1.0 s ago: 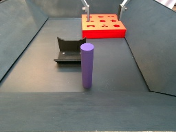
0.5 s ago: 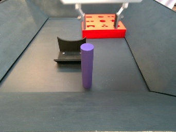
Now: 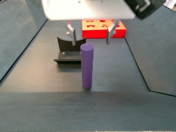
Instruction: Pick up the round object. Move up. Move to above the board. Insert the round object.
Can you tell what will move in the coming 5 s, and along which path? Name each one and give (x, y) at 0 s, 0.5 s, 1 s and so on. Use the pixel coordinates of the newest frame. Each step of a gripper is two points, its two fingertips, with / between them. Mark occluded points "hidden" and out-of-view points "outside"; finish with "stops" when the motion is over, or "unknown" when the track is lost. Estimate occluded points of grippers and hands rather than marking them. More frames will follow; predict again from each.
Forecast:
purple cylinder peg: (87, 66) (87, 66) (90, 66) (91, 65) (91, 64) (90, 48) (88, 31) (90, 14) (92, 4) hidden hidden
gripper: (77, 44)/(105, 43) (76, 57)/(106, 58) (83, 59)/(97, 60) (83, 58)/(97, 59) (85, 58)/(99, 59) (83, 42)/(99, 43) (80, 21)/(94, 22) (83, 4)/(96, 3) outside outside outside

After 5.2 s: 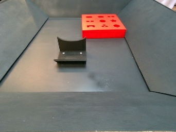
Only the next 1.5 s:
purple cylinder peg: hidden (99, 3) (104, 8) (103, 9)
gripper: outside outside outside (100, 4)/(107, 4)

